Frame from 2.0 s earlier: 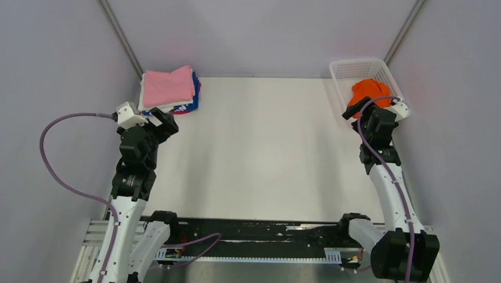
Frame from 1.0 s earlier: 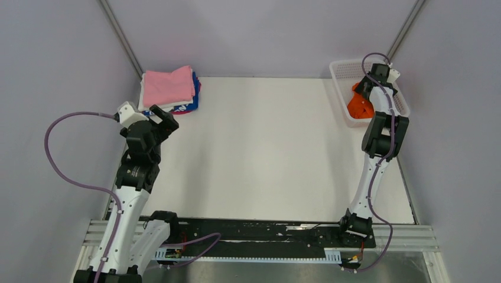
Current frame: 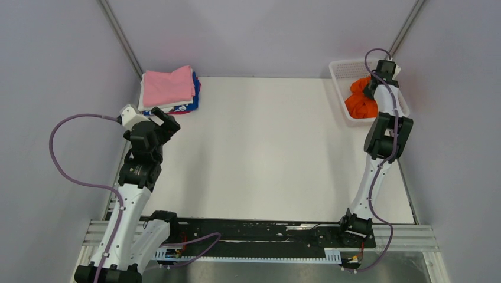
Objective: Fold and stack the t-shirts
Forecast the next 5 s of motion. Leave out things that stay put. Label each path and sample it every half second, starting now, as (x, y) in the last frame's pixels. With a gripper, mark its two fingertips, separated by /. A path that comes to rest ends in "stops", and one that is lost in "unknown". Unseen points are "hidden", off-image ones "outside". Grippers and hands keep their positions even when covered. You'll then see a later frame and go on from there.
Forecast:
orange t-shirt: (366, 98) (352, 38) (263, 124) (267, 149) (267, 149) (267, 149) (267, 148) (265, 132) (263, 89) (259, 123) (266, 154)
robot's left gripper: (153, 131)/(171, 116) (165, 131)/(183, 118) (172, 131)/(190, 119) (190, 151)/(208, 141) (209, 163)/(223, 156) (225, 157)/(225, 157) (222, 154)/(222, 154) (212, 132)/(212, 132) (168, 66)/(168, 66) (160, 76)/(160, 76) (189, 124)/(201, 119)
robot's right gripper: (369, 95)/(370, 96) (358, 23)/(359, 23) (283, 100)/(288, 95) (314, 105)/(335, 110) (314, 136)/(332, 144) (313, 146)/(328, 154) (303, 153)/(310, 157) (317, 130)/(317, 130) (361, 57)/(361, 57) (370, 79)/(371, 79) (328, 116)/(334, 118)

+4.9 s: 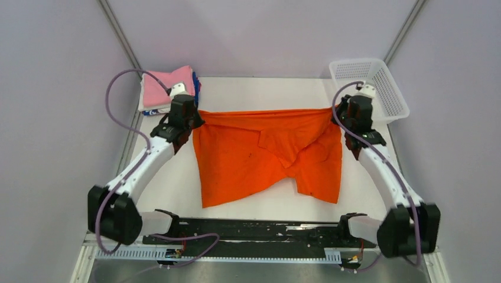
orange t-shirt: (266, 153) (266, 155) (267, 155) (268, 144) (268, 138) (268, 138) (268, 138) (267, 139) (265, 140) (265, 138) (267, 118)
robot's left gripper: (195, 116)/(198, 114) (186, 114)/(205, 104) (216, 166)/(234, 159) (218, 133)/(234, 125) (191, 151)/(210, 141) (191, 168)/(206, 160) (200, 161)/(205, 159) (202, 165)/(202, 165) (199, 168)/(199, 168) (200, 161)/(200, 161) (186, 98)/(186, 98)
robot's right gripper: (335, 110)/(336, 110) (322, 103)/(343, 113) (306, 146)/(324, 156) (303, 133)/(320, 144) (319, 130)/(337, 143) (317, 143)/(336, 156) (319, 142)/(338, 155) (321, 154)/(341, 166) (319, 170)/(333, 179) (325, 159)/(325, 159) (354, 92)/(354, 92)

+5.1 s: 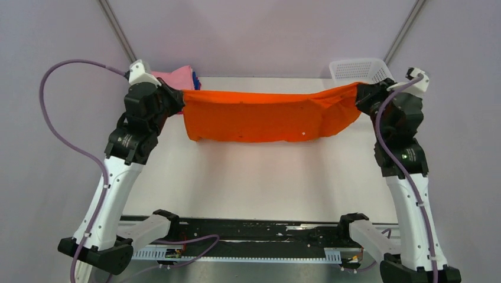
orange t-shirt: (267, 115) (274, 120) (267, 163) (264, 163) (262, 170) (262, 171) (262, 170) (262, 170) (262, 170) (263, 165) (266, 158)
robot's left gripper: (181, 91)/(181, 91) (123, 73)/(123, 73) (123, 73)/(123, 73) (181, 108)/(181, 108) (183, 116)/(201, 105) (206, 143)/(223, 134) (207, 146)/(224, 137) (204, 146)/(221, 138) (206, 142)/(223, 135) (205, 147)/(223, 139) (204, 146)/(222, 139)
robot's right gripper: (361, 85)/(361, 85) (412, 75)/(413, 75) (416, 82)/(418, 82) (338, 94)/(338, 94) (308, 99)/(328, 107) (290, 124)/(308, 132) (286, 113)/(303, 121) (280, 83)/(296, 91) (287, 117)/(305, 125) (281, 102)/(297, 110) (275, 84)/(291, 90)

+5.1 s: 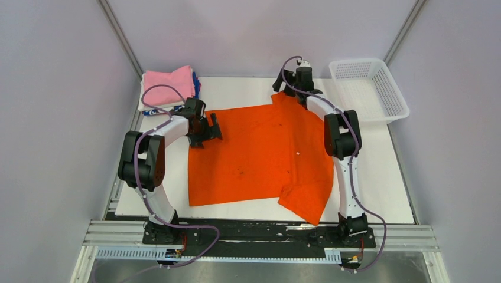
orange t-shirt: (266, 156) (266, 155) (268, 153) (268, 146) stops
robot's left gripper: (204, 146)/(222, 139) (204, 131)/(222, 123) (207, 119)/(224, 111) (211, 104)/(227, 97) (211, 108)/(229, 103) (179, 174)/(198, 162) (182, 188)/(193, 174) (188, 180)/(193, 173) (190, 176)/(190, 176) stops
robot's right gripper: (276, 86)/(292, 90) (291, 110)/(310, 115) (301, 115)/(319, 124) (305, 109)/(322, 118) (310, 106)/(329, 114) (318, 128)/(337, 140) (312, 129)/(329, 141) (312, 129)/(330, 141) (308, 137)/(328, 147) (293, 196)/(310, 198) (302, 205)/(310, 208)

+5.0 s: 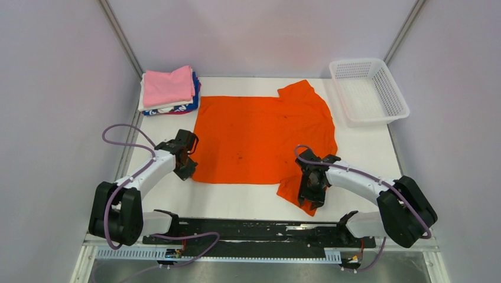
orange t-shirt: (268, 144) (266, 151) (265, 147) (265, 140) (264, 134) (264, 134) (264, 134) (263, 134) (265, 135) (270, 150) (271, 162)
robot's left gripper: (190, 175)/(190, 175) (185, 184)/(185, 184) (189, 175)/(189, 175) (190, 156)/(190, 156) (188, 145)/(188, 145) (183, 140)/(197, 126) (199, 147)/(216, 135) (202, 143)/(218, 131) (206, 149)/(222, 139) (210, 171)/(229, 161) (204, 161)/(223, 152)
robot's right gripper: (301, 205)/(311, 208) (305, 216)/(306, 216) (300, 193)/(301, 193) (300, 158)/(301, 158) (304, 139)/(305, 139) (298, 113)/(313, 119) (285, 134)/(303, 140) (279, 114)/(297, 120) (300, 149)/(319, 159) (313, 165)/(332, 178) (321, 146)/(341, 158)

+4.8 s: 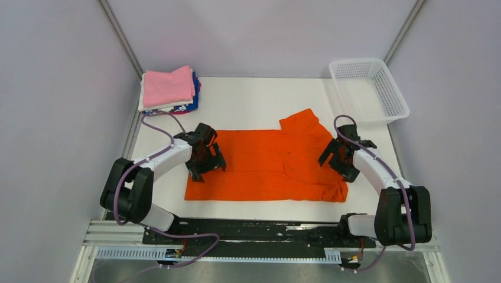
orange t-shirt: (271, 162) (271, 162) (271, 162) (271, 162) (271, 162) (270, 162) (270, 163) (270, 163) (270, 163) (268, 165) (267, 173)
robot's left gripper: (204, 180)/(224, 170) (189, 136)/(207, 126) (191, 133)/(205, 127) (197, 135)/(200, 133) (200, 136)/(200, 136) (198, 136)/(198, 136) (199, 133)/(199, 133) (199, 134)/(199, 134) (199, 132)/(199, 132) (198, 140)/(198, 140) (193, 153)/(193, 153)
robot's right gripper: (322, 165)/(342, 178) (314, 117)/(334, 127) (311, 113)/(331, 122) (311, 115)/(331, 123) (302, 104)/(320, 109) (295, 115)/(307, 116) (300, 114)/(309, 116) (304, 113)/(313, 115) (308, 115)/(308, 115) (314, 124)/(315, 124) (320, 157)/(321, 158)

